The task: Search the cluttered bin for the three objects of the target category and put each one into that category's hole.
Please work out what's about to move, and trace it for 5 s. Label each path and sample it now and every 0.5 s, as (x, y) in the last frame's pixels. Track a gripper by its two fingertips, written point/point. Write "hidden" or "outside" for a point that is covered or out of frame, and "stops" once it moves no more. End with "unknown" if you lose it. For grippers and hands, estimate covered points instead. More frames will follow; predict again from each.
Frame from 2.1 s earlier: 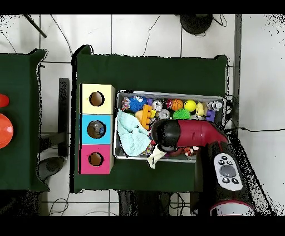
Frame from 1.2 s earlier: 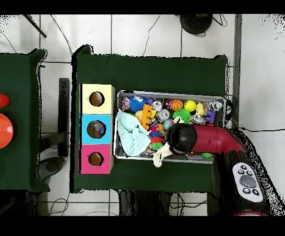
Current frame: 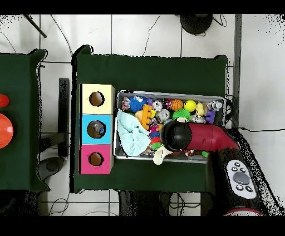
light blue cloth: (133, 134) (133, 134) (133, 134) (133, 134) (133, 134) (133, 134) (133, 134) (133, 134) (135, 135) (139, 136) (148, 139)
robot gripper: (169, 150)/(169, 133) (151, 149)/(151, 132) (139, 150)/(139, 134) (137, 150)/(137, 135) (137, 147)/(137, 138) (138, 144)/(138, 140) (139, 144)/(139, 141) (143, 146)/(143, 142) (150, 148)/(150, 145) (159, 147)/(159, 144) (175, 145)/(175, 142)

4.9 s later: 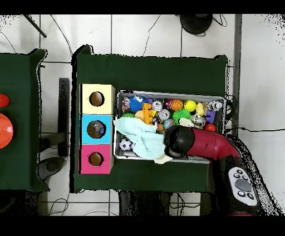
light blue cloth: (145, 138) (162, 140) (175, 135) (177, 132) (176, 129) stops
cream cloth: (178, 142) (182, 144) stops
robot gripper: (170, 146)/(170, 143) (191, 141)/(191, 137) (205, 131)/(205, 128) (206, 123)/(206, 119) (199, 128)/(199, 115) (181, 134)/(181, 117) (165, 137)/(165, 121) (149, 139)/(149, 122) (138, 139)/(138, 122) (133, 138)/(133, 121) (131, 137)/(131, 120)

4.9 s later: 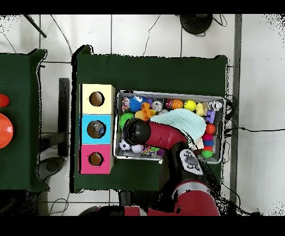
green spiky toy with eyes: (129, 122) (129, 122) (128, 121) (127, 119) (127, 118) (129, 124) (146, 139) (166, 139) hidden hidden (151, 142)
robot gripper: (131, 137)/(131, 120) (131, 136)/(131, 119) (130, 133)/(130, 117) (129, 129)/(129, 114) (128, 125)/(128, 115) (129, 130)/(130, 120) (145, 142)/(146, 132) (164, 142)/(166, 132) (169, 141)/(172, 132) (164, 143)/(166, 133) (153, 144)/(155, 134)

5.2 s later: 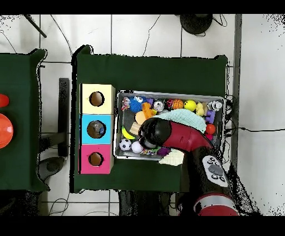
light blue cloth: (176, 129) (176, 129) (176, 129) (176, 128) (178, 128) (183, 127) (185, 128) (183, 127) (178, 127) (171, 126) (166, 126)
cream cloth: (183, 145) (183, 145) (183, 145) (183, 145) (184, 146) (187, 147) (188, 147) (187, 147) (185, 147) (183, 147) (180, 147)
green spiky toy with eyes: (151, 142) (155, 139) (161, 138) (166, 138) hidden (179, 136) (181, 137) (179, 137) (174, 137) (168, 136) (164, 136)
long orange toy brick: (148, 114) (148, 114) (148, 114) (148, 114) (149, 115) (149, 115) (150, 115) (149, 116) (146, 116) (144, 117) (142, 117)
wooden cylinder: (142, 118) (142, 118) (142, 118) (142, 118) (142, 118) (142, 118) (142, 118) (141, 118) (140, 118) (137, 117) (135, 117)
robot gripper: (147, 144)/(150, 135) (152, 141)/(155, 132) (158, 139)/(160, 130) (166, 140)/(168, 131) (176, 142)/(179, 132) (184, 139)/(187, 130) (185, 139)/(189, 130) (182, 140)/(186, 131) (177, 139)/(181, 130) (171, 137)/(175, 128) (166, 137)/(171, 128)

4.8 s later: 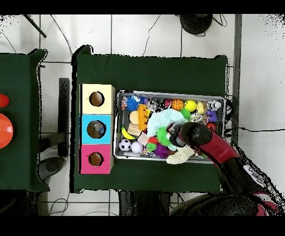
light blue cloth: (167, 126) (163, 126) (159, 125) (156, 123) (152, 122) (149, 123) (147, 124) stops
cream cloth: (181, 147) (177, 147) (174, 147) (171, 146) hidden hidden hidden hidden hidden hidden hidden
green spiky toy with eyes: (166, 136) (161, 135) (156, 135) (151, 133) (146, 134) hidden hidden hidden hidden hidden hidden
long orange toy brick: (142, 117) (140, 118) (137, 118) (135, 118) stops
wooden cylinder: (136, 117) (134, 116) (131, 116) (129, 116) stops
robot gripper: (168, 137)/(172, 128) (163, 137)/(167, 128) (157, 136)/(162, 127) (150, 135)/(155, 126) (144, 135)/(149, 126) (138, 138)/(144, 129) (135, 140)/(141, 131) stops

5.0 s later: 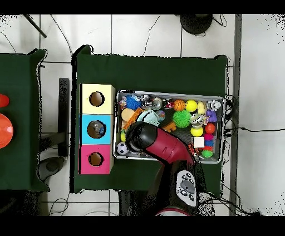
light blue cloth: (147, 125) (147, 125) (157, 122) (160, 122) stops
robot gripper: (134, 142)/(142, 130) (134, 144)/(144, 130) (142, 147)/(152, 133) (159, 150)/(168, 135) (177, 152)/(185, 137) (191, 150)/(199, 134) (200, 145)/(208, 130) (206, 139)/(212, 124) (208, 136)/(213, 122) (209, 134)/(213, 122) (209, 134)/(214, 123)

